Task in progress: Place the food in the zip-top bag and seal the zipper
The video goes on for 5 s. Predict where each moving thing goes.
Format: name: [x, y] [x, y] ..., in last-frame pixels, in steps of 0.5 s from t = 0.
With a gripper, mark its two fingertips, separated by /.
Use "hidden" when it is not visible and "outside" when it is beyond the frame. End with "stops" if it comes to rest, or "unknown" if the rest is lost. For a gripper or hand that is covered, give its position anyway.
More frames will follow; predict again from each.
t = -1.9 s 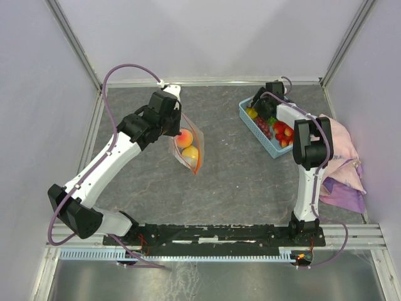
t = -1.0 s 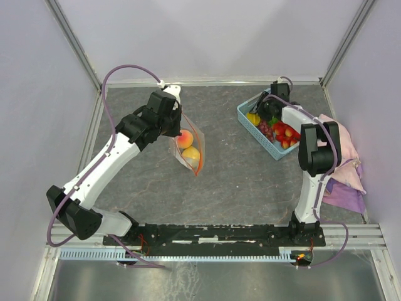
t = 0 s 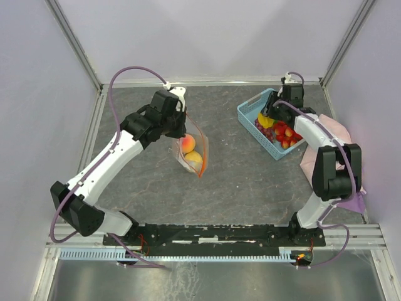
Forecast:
clear zip-top bag with orange zipper: [192, 147] [197, 144] [199, 144] [199, 144] [199, 144] [198, 147] [197, 149] [196, 149] [196, 148] [199, 144] [200, 140]
peach: [187, 144] [186, 144] [187, 143] [190, 142] [186, 146] [182, 152] [179, 156] [179, 156] [181, 157] [185, 151] [189, 146]
round yellow fruit: [194, 159] [193, 161] [193, 162] [195, 161] [195, 164] [195, 167] [195, 169] [194, 170] [197, 170] [203, 164] [207, 159]
yellow starfruit: [266, 118] [261, 114] [238, 123] [214, 140] [210, 142] [204, 148] [199, 153] [199, 153] [200, 153] [204, 147] [206, 142]
robot's left gripper: [185, 131]/[185, 131] [197, 128]/[197, 128] [202, 125]/[202, 125] [202, 126]/[202, 126] [201, 129]/[201, 129] [196, 137]/[196, 137] [192, 136]/[192, 136] [192, 136]/[192, 136] [190, 135]/[190, 135] [185, 133]/[185, 133] [186, 132]/[186, 132]
robot's right gripper: [262, 112]/[270, 114] [262, 105]/[269, 106] [227, 117]/[234, 116] [204, 135]/[210, 133] [203, 133]/[210, 133] [197, 135]/[208, 134] [204, 136]/[217, 131] [219, 141]/[230, 137] [225, 143]/[225, 143] [228, 131]/[228, 131] [216, 132]/[225, 125]

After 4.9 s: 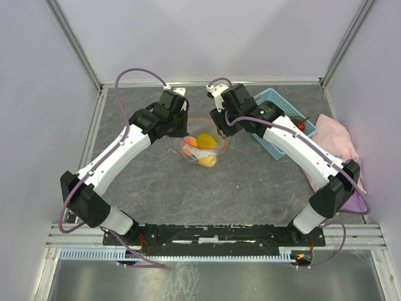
round yellow fruit: [207, 159] [205, 158] [202, 157] [201, 159] [200, 161] stops
yellow starfruit: [207, 142] [203, 141] [198, 141] [200, 143] [203, 144] stops
red fruit cluster with leaves: [289, 131] [289, 131] [289, 131] [289, 131] [289, 131] [289, 131] [289, 131] [289, 131] [296, 123] [283, 113] [254, 113]
robot's right gripper: [219, 132]/[226, 127] [206, 124]/[212, 120] [213, 116]/[217, 114] [210, 123]/[222, 116] [247, 116]/[261, 114] [293, 114]/[306, 120] [296, 119]/[306, 125] [298, 120]/[299, 121] [304, 109]/[306, 110] [293, 96]/[295, 96] [254, 95]/[255, 95]

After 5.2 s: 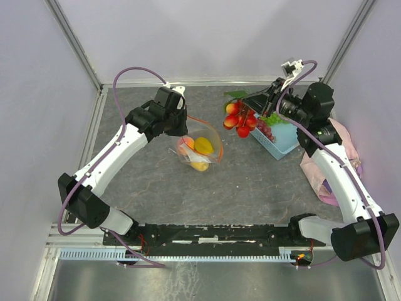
clear zip-top bag with orange zipper: [199, 144] [200, 145] [201, 145] [200, 145] [200, 144] [202, 145] [204, 147] [205, 148] [205, 149] stops
peach: [186, 145] [187, 147] [187, 148] [186, 151] [185, 154] [187, 156] [190, 158] [190, 158] [191, 158] [193, 157] [195, 157]
round yellow fruit: [200, 162] [200, 164] [201, 164] [203, 164] [204, 164] [207, 164] [210, 165] [211, 165] [210, 168] stops
yellow starfruit: [204, 146] [204, 148] [204, 149] [203, 148] [202, 147] [205, 148] [207, 149] [208, 149] [209, 151] [211, 152] hidden
red fruit cluster with leaves: [240, 115] [218, 129] [207, 135] [213, 131] [220, 127] [221, 125] [221, 125] [214, 129] [211, 138] [212, 145] [213, 152]
robot's left gripper: [187, 132]/[187, 132] [191, 133]/[191, 133] [192, 133]/[192, 133] [191, 134]/[191, 134] [191, 137]/[191, 137] [194, 138]/[194, 138] [198, 141]/[198, 141] [200, 140]/[200, 140] [198, 139]/[198, 139] stops
robot's right gripper: [242, 99]/[243, 98] [209, 113]/[210, 112] [203, 125]/[203, 124] [211, 122]/[212, 121] [222, 110]/[223, 110] [228, 108]/[229, 108] [227, 108]/[229, 108] [216, 110]/[218, 110] [210, 129]/[212, 128] [206, 136]/[207, 135] [209, 147]/[210, 145]

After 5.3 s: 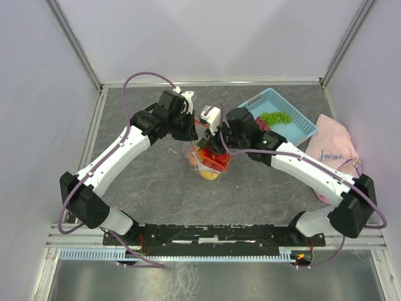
clear zip-top bag with orange zipper: [207, 152] [206, 151] [206, 151] [206, 150] [206, 148] [205, 146] [203, 146] [202, 146] stops
yellow starfruit: hidden hidden [214, 157] [214, 156] [215, 153] [215, 150] [213, 150] stops
red fruit cluster with leaves: [213, 156] [211, 152] [209, 149] [208, 148] [206, 144] [204, 142] [203, 142] stops
robot's left gripper: [197, 138]/[197, 138] [197, 139]/[197, 139] [197, 139]/[197, 139] [193, 139]/[193, 139] [188, 136]/[188, 136] [186, 135]/[186, 135] [185, 136]/[185, 136] stops
robot's right gripper: [205, 144]/[206, 143] [201, 140]/[208, 132] [219, 135]/[231, 126] [224, 134]/[224, 134] [221, 129]/[221, 129] [213, 133]/[219, 129] [236, 113]/[246, 109] [262, 115]/[272, 114] [261, 128]/[273, 128] [258, 134]/[273, 134] [265, 135]/[270, 135]

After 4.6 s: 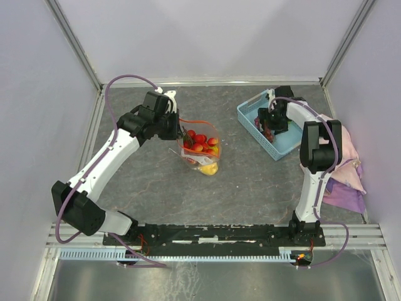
purple grape bunch: [264, 129] [266, 128] [273, 126] [264, 119] [243, 114] [221, 123] [203, 137] [201, 137] [202, 138] stops
robot's right gripper: [259, 134]/[274, 134] [267, 135]/[269, 135] [272, 129]/[273, 129] [263, 120]/[264, 119] [243, 115]/[244, 115] [220, 127]/[220, 126] [203, 141]/[204, 141] [201, 139]/[202, 139] [205, 138]/[205, 137] [206, 140]/[212, 135] [202, 144]/[213, 136]

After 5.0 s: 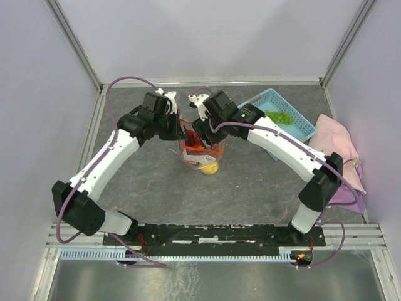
green grape bunch: [278, 118] hidden [278, 118] [278, 118] [278, 118] [279, 120] [279, 128] [278, 131] [278, 133] [277, 117] [250, 108]
robot's right gripper: [202, 145]/[213, 136] [215, 132]/[229, 121] [259, 118]/[275, 112] [267, 120]/[283, 114] [263, 110]/[277, 102] [264, 120]/[278, 113] [265, 128]/[278, 124] [271, 128]/[276, 128] [275, 129]/[275, 129] [277, 110]/[277, 110] [249, 103]/[249, 103]

